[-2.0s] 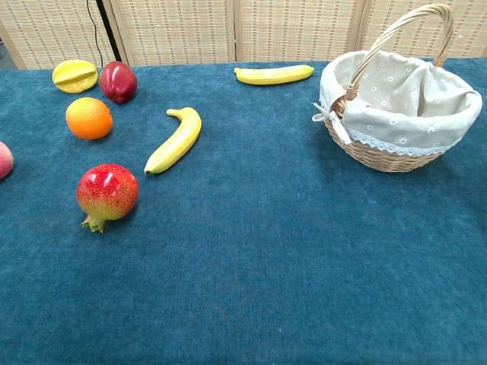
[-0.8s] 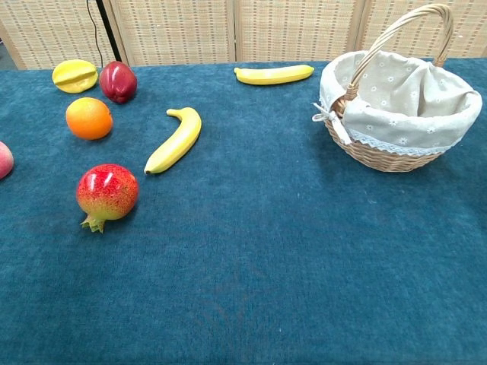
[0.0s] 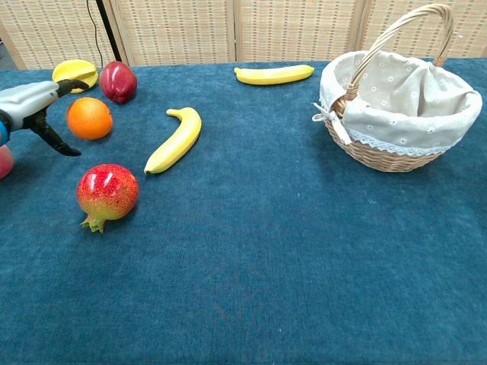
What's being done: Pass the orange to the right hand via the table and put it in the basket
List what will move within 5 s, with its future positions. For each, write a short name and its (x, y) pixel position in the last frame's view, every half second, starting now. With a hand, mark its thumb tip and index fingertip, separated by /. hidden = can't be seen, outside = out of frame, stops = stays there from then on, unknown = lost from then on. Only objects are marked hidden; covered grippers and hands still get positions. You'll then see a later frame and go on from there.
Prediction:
orange: (89, 119) (87, 120) (79, 121) (128, 97) (195, 111) (237, 192) (247, 211) (256, 202) (257, 210) (252, 220) (252, 222)
left robot hand: (79, 154)/(87, 87) (103, 135)/(108, 108) (100, 130)/(97, 108) (149, 111)/(150, 83) (217, 130)/(223, 97) (258, 214)/(266, 182) (267, 231)/(278, 197) (266, 218)/(296, 164) (236, 186)/(271, 125) (59, 147)/(89, 55) outside

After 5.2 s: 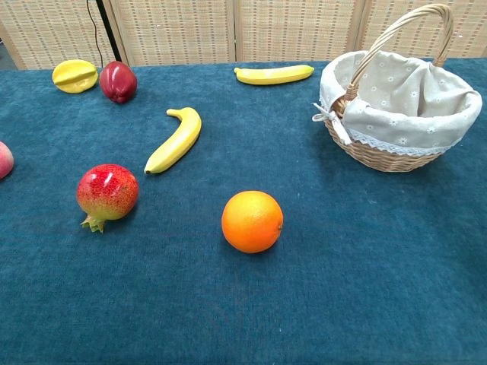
orange: (252, 221) (252, 221) (252, 221) (252, 221) (253, 222) (283, 224) (341, 166) (401, 93) (425, 66) (407, 85) (384, 108)
right robot hand: outside (436, 276)/(374, 153) (327, 286)/(274, 173) (268, 273)/(233, 175) (241, 283)/(217, 193) (253, 256)/(249, 212) (304, 196)/(305, 156) (359, 126)/(361, 86) (386, 95)/(389, 61) (410, 96)/(404, 55) (437, 96)/(429, 45)

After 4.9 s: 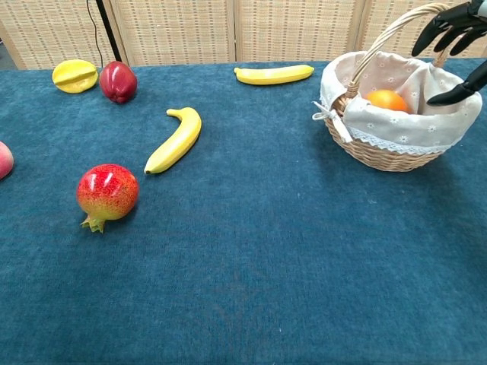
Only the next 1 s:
right robot hand: (429, 102)/(414, 54) (466, 73)/(485, 11) outside

